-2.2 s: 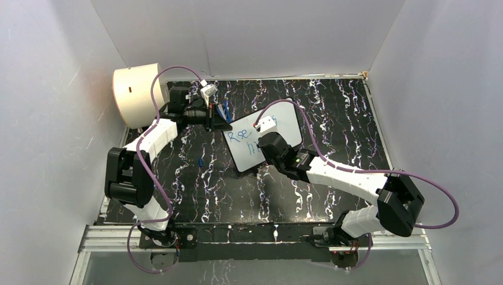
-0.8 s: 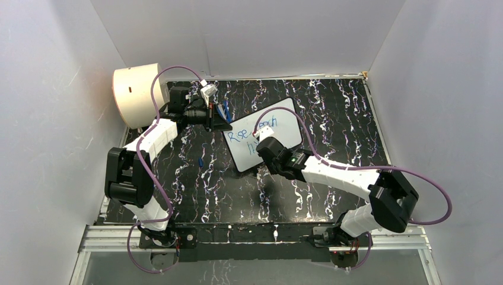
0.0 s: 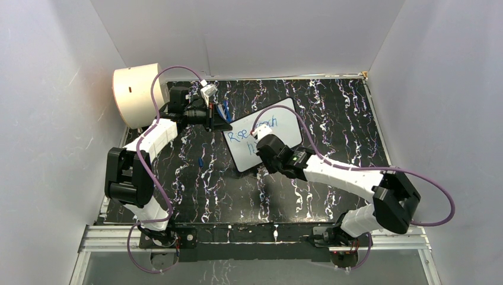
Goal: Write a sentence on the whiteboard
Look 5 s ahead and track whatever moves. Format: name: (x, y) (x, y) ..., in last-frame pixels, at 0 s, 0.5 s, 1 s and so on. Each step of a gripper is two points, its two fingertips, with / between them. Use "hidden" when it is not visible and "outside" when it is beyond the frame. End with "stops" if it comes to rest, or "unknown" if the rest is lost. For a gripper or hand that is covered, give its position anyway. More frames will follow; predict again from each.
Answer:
white marker pen: (262, 154) (268, 145) stops
robot's right gripper: (268, 162)/(270, 161) (275, 146)/(277, 145) (272, 145)/(274, 144) (270, 143)/(272, 142) (272, 148)/(274, 147) (273, 154)/(275, 153) (273, 155)/(275, 154) (274, 154)/(275, 153) (273, 153)/(275, 152) (273, 150)/(274, 149) (273, 148)/(275, 147)

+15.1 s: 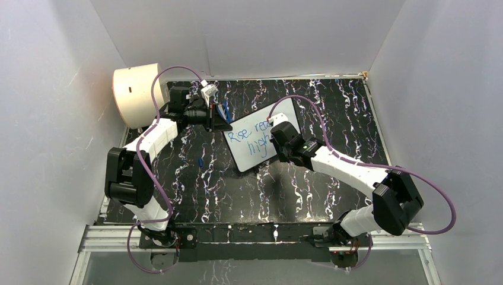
white marker pen: (276, 142) (277, 139) (278, 136) (279, 136) (279, 137) (279, 137) (279, 136) (279, 134) (280, 133) stops
robot's right gripper: (282, 152)/(284, 151) (284, 149)/(286, 149) (284, 144)/(286, 143) (284, 143)/(285, 142) (285, 149)/(287, 148) (285, 148)/(287, 148) (284, 146)/(286, 146) (285, 144)/(286, 143) (285, 139)/(287, 138) (287, 140)/(289, 139) (290, 143)/(292, 143)

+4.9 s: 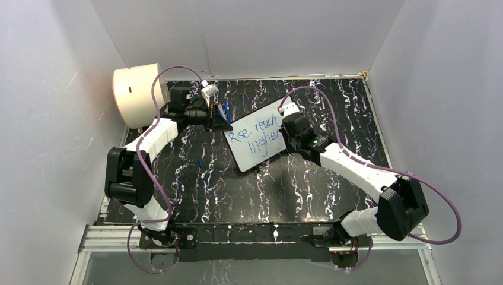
white marker pen: (284, 131) (284, 134) (287, 132) (292, 132) (304, 134) (312, 137) (313, 139) (312, 139) (312, 139) (311, 140) (304, 143)
robot's left gripper: (233, 128)/(233, 128) (233, 128)/(233, 129) (233, 128)/(233, 128) (233, 129)/(234, 130) (221, 112)/(230, 115) (194, 129)/(208, 126) (191, 155)/(201, 152) (195, 161)/(201, 160) (196, 164)/(202, 163) (198, 163)/(200, 163) (197, 159)/(199, 159)
robot's right gripper: (290, 141)/(292, 140) (289, 144)/(291, 143) (288, 144)/(290, 144) (295, 138)/(297, 138) (305, 140)/(308, 139) (313, 140)/(315, 140) stops

